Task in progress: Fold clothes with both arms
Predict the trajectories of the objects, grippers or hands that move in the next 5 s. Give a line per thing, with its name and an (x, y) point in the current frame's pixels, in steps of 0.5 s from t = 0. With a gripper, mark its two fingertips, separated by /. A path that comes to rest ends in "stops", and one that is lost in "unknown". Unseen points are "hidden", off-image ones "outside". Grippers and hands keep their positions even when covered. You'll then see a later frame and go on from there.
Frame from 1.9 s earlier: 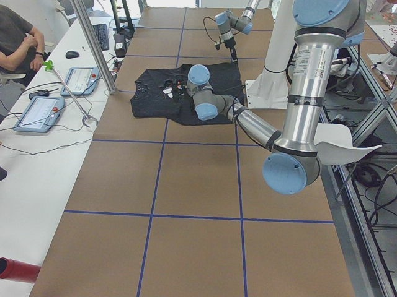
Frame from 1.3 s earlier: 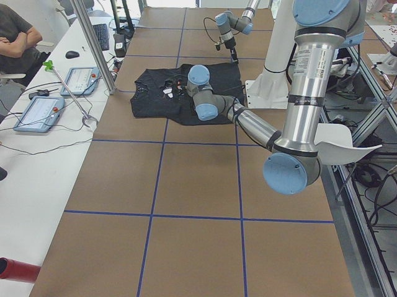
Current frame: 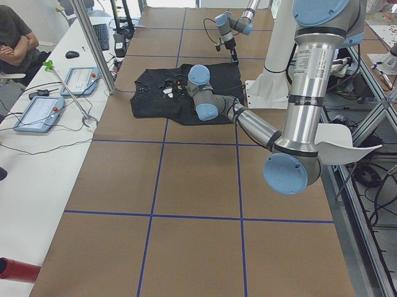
robot's left gripper: (192, 112)/(191, 96) (193, 112)/(191, 96) (193, 112)/(191, 96) (195, 112)/(194, 96) (211, 113)/(209, 98) (232, 108)/(227, 94) (241, 113)/(236, 99) (244, 118)/(238, 104) (246, 121)/(241, 108) (247, 123)/(241, 110) (250, 123)/(244, 110)
robot's right gripper: (239, 64)/(239, 62) (238, 64)/(238, 63) (238, 63)/(238, 63) (235, 60)/(235, 60) (231, 57)/(231, 57) (229, 56)/(229, 56) stops

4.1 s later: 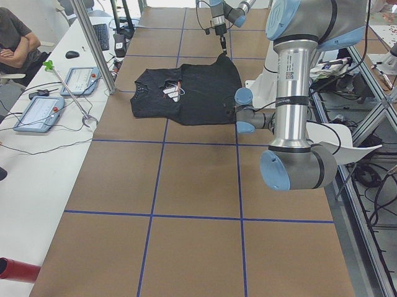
black T-shirt: (187, 93) (187, 93) (187, 93) (187, 93) (187, 93) (187, 93) (187, 92) (187, 92) (188, 91) (188, 91) (194, 89)
robot's left gripper: (247, 121)/(241, 108) (247, 123)/(241, 110) (250, 123)/(244, 111) (251, 122)/(245, 111) (251, 122)/(246, 112) (250, 122)/(246, 112) (250, 122)/(246, 112) (248, 117)/(247, 114) (247, 115)/(247, 114) (245, 106)/(245, 106) (253, 99)/(252, 98)
robot's right gripper: (227, 54)/(227, 54) (227, 54)/(227, 54) (227, 54)/(227, 54) (226, 54)/(226, 54) (226, 53)/(226, 53) (226, 53)/(226, 53) (226, 53)/(226, 53) (225, 52)/(225, 52) (225, 52)/(225, 52) (226, 46)/(226, 46) (235, 36)/(235, 36)

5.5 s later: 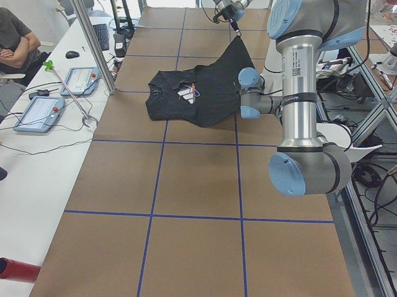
black T-shirt: (202, 88) (194, 91) (186, 94) (182, 93) (179, 91) (178, 92) (176, 92) (176, 94) (175, 95) stops
robot's left gripper: (261, 92)/(261, 92) (238, 87)/(238, 86) (209, 82)/(208, 81) (179, 93)/(179, 92) (165, 105)/(165, 104) (159, 112)/(159, 112) (155, 116)/(155, 116) (153, 113)/(153, 113) (155, 109)/(154, 108) (157, 112)/(153, 104) (155, 115)/(148, 101)
robot's right gripper: (241, 36)/(241, 36) (222, 41)/(222, 41) (202, 41)/(202, 41) (188, 45)/(188, 45) (176, 47)/(176, 47) (167, 50)/(167, 50) (163, 51)/(163, 51) (163, 51)/(163, 51) (164, 53)/(164, 53) (164, 53)/(165, 53) (164, 52)/(169, 52)

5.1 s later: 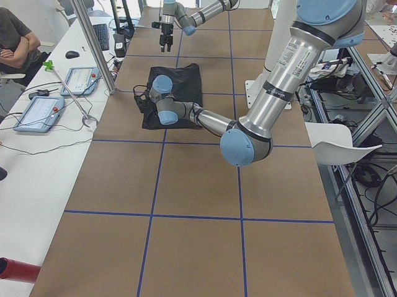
black T-shirt: (174, 97) (174, 97) (174, 97) (174, 97) (174, 97) (184, 94) (197, 89) (201, 90) (204, 90) stops
robot's left gripper: (155, 115)/(148, 101) (154, 111)/(147, 96) (157, 105)/(151, 90) (158, 104)/(151, 89) (158, 104)/(151, 89) (157, 104)/(151, 89) (158, 107)/(151, 92) (159, 109)/(152, 95) (161, 107)/(154, 92) (180, 104)/(174, 89) (194, 116)/(188, 103)
robot's right gripper: (164, 52)/(170, 52) (175, 56)/(181, 56) (188, 64)/(194, 62) (192, 67)/(197, 66) (196, 67)/(197, 67) (209, 63)/(209, 63) (235, 64)/(235, 64) (245, 66)/(245, 66) (241, 64)/(241, 64) (218, 56)/(220, 57) (208, 55)/(210, 56)

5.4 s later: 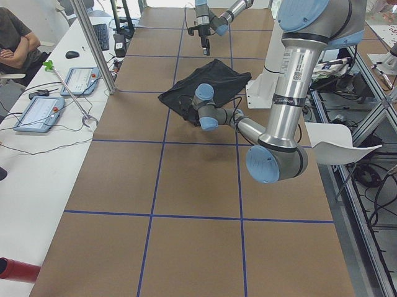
black T-shirt: (205, 90) (205, 90) (205, 90) (205, 90) (205, 90) (203, 90) (200, 90) (196, 90) (190, 92) (183, 95) (179, 96)
robot's left gripper: (197, 122)/(191, 109) (199, 125)/(193, 113) (201, 126)/(195, 114) (201, 126)/(196, 115) (200, 124)/(197, 117) (198, 120)/(198, 120) (188, 117)/(188, 117) (162, 108)/(162, 108) (145, 106)/(145, 106) (139, 100)/(139, 100) (139, 102)/(137, 93)
robot's right gripper: (207, 54)/(209, 55) (206, 54)/(209, 55) (206, 53)/(208, 54) (205, 53)/(208, 54) (205, 53)/(208, 54) (204, 53)/(207, 53) (203, 52)/(206, 53) (202, 51)/(206, 52) (202, 50)/(205, 51) stops

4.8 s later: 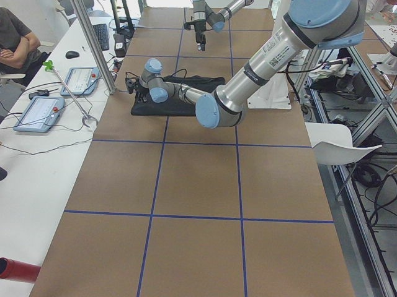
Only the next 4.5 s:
robot's left gripper: (138, 101)/(137, 99) (139, 100)/(136, 87) (149, 103)/(145, 89) (163, 108)/(159, 93) (168, 113)/(165, 99) (170, 116)/(168, 101) stops
robot's right gripper: (201, 50)/(204, 51) (198, 51)/(201, 52) (196, 59)/(200, 59) (204, 69)/(206, 64) (212, 76)/(211, 68) (214, 78)/(212, 70) (215, 80)/(212, 72) (213, 78)/(211, 74) (211, 77)/(209, 72) (212, 75)/(209, 70)

